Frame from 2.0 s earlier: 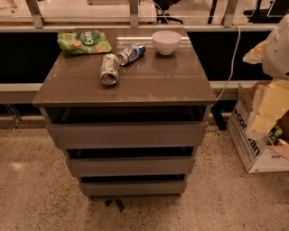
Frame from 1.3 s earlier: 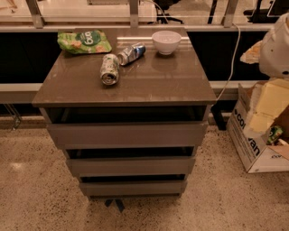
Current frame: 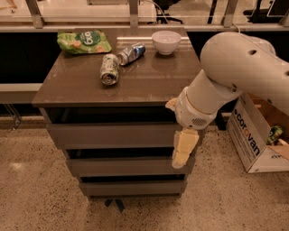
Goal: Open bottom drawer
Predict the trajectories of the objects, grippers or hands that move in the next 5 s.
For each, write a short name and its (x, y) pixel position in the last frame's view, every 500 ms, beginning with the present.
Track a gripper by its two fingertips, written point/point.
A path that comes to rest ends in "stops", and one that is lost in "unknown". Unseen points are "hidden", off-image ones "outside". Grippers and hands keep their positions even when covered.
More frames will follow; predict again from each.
robot gripper with yellow fingers: (166, 106)/(177, 166) (149, 129)/(161, 189) (141, 142)/(151, 200) (141, 149)/(151, 204) (150, 157)/(159, 209) (158, 166)/(167, 214) (161, 168)/(169, 216) (157, 171)/(164, 219) (154, 173)/(160, 221) (153, 174)/(160, 219) (151, 175)/(160, 218)

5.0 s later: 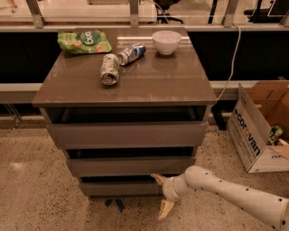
robot gripper with yellow fingers: (151, 175)/(160, 218) (151, 178)/(160, 221) (154, 183)/(163, 226) (154, 185)/(162, 227) (153, 184)/(158, 226) (154, 184)/(159, 226) (157, 184)/(162, 225) (157, 182)/(161, 223) (157, 179)/(159, 219) (157, 177)/(160, 213) (157, 175)/(159, 210)

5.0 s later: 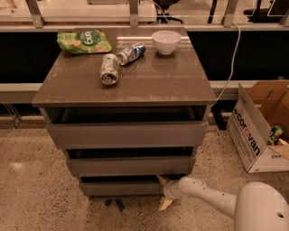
robot gripper with yellow fingers: (157, 175)/(159, 210) (158, 176)/(159, 207) (158, 176)/(157, 203) (158, 177)/(157, 200) (157, 179)/(157, 201) (156, 181)/(156, 203) (155, 183)/(156, 207) (151, 194)/(154, 218) (148, 201)/(153, 228) (147, 194)/(156, 229) (149, 185)/(157, 229)

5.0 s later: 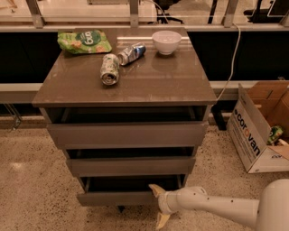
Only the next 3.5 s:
grey bottom drawer: (133, 192) (133, 192) (133, 192) (133, 193) (132, 195) (132, 201) (133, 206) (133, 206)
robot gripper with yellow fingers: (149, 185)/(157, 229) (153, 182)/(159, 222) (156, 182)/(158, 215) (156, 189)/(157, 210) (156, 193)/(157, 215) (154, 206)/(157, 225) (154, 219)/(158, 229) (157, 220)/(160, 229)

